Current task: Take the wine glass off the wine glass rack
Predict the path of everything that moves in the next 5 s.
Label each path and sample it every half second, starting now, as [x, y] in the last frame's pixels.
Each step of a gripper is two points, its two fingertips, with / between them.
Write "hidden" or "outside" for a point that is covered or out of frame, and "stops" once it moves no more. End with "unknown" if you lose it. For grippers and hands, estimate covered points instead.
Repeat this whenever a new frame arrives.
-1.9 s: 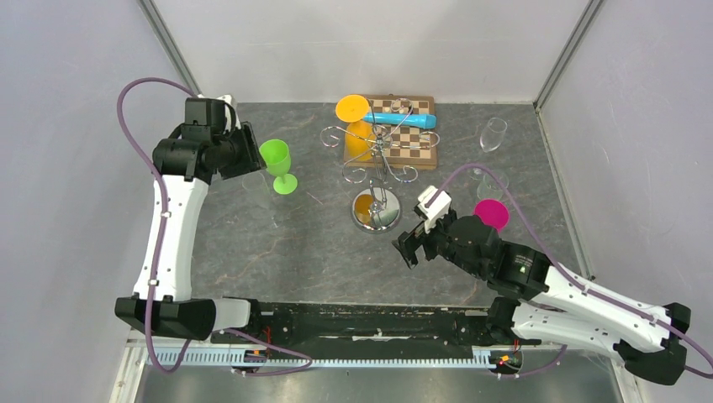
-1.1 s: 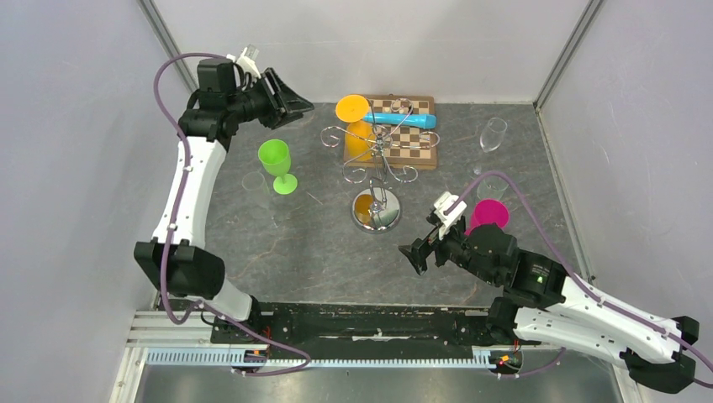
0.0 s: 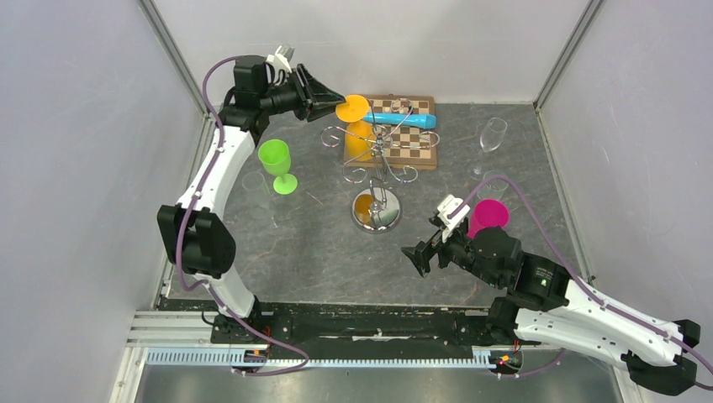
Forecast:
orange wine glass: [358, 129] [357, 124] [353, 120] [350, 116] [358, 117] [366, 118] [355, 129] [328, 121] [302, 114] [291, 145] [307, 197]
robot's left gripper: [340, 106]/[344, 100] [345, 109]/[345, 108] [345, 107]/[345, 107] [344, 98]/[344, 98] [351, 87]/[351, 87] [364, 96]/[364, 96] [355, 111]/[355, 111] [328, 105]/[328, 105] [306, 100]/[306, 100] [290, 132]/[290, 132] [303, 192]/[303, 192]

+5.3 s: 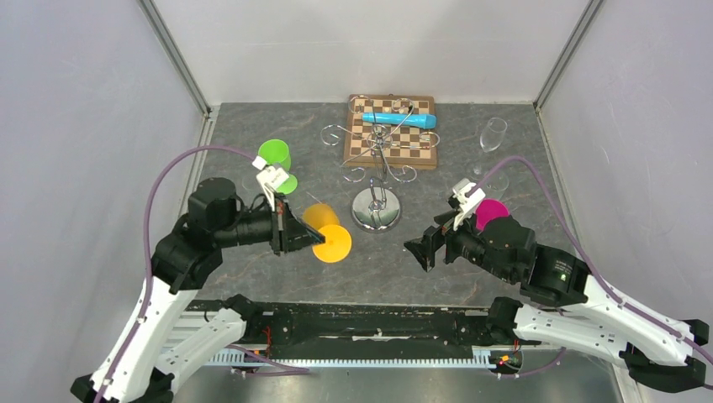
orange wine glass: [325, 230] [352, 251] [373, 264] [389, 256] [394, 251] [393, 247] [388, 244] [389, 247] [394, 249] [394, 247] [399, 240]
robot's left gripper: [325, 236]/[325, 236] [355, 264]/[355, 264] [380, 288]/[380, 288] [391, 292]/[391, 292] [394, 289]/[394, 289] [400, 291]/[400, 291] [401, 290]/[401, 290] [394, 284]/[402, 307] [382, 267]/[393, 290] [366, 243]/[377, 259] [351, 223]/[361, 227]
robot's right gripper: [405, 241]/[433, 218] [405, 245]/[433, 226] [401, 257]/[427, 241] [391, 268]/[412, 253] [385, 276]/[403, 262] [386, 273]/[396, 266] [389, 270]/[390, 269] [393, 272]/[394, 271] [402, 271]/[403, 269] [406, 264]/[407, 262] [414, 251]/[415, 249]

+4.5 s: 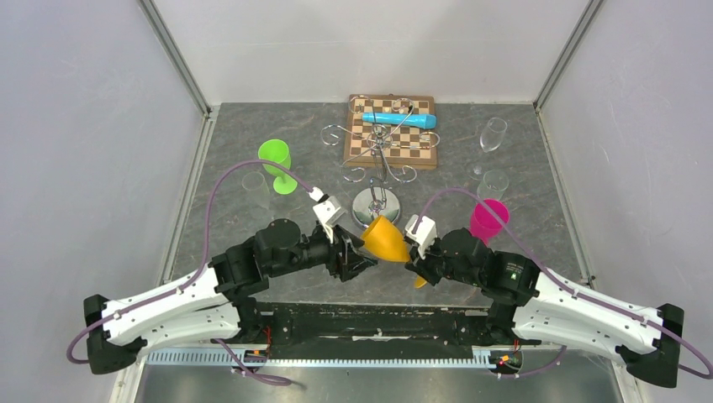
orange wine glass: [394, 247] [399, 239] [395, 242] [388, 241] [383, 238] [378, 239] [362, 240] [322, 233] [298, 236] [291, 233] [288, 231]
robot's left gripper: [365, 243]/[376, 258] [350, 223]/[360, 227] [352, 223]/[358, 222] [352, 227]/[357, 226] [354, 231]/[355, 231] [353, 236]/[353, 236] [335, 236]/[335, 236] [298, 230]/[298, 230] [276, 233]/[276, 233] [267, 230]/[267, 230] [268, 227]/[268, 227]
robot's right gripper: [407, 263]/[408, 261] [414, 251]/[415, 249] [410, 252]/[410, 250] [402, 245]/[402, 243] [399, 243]/[399, 241] [395, 246]/[398, 234] [398, 244]/[407, 221] [404, 237]/[422, 209] [399, 240]/[418, 215] [397, 247]/[415, 222] [397, 249]/[414, 222]

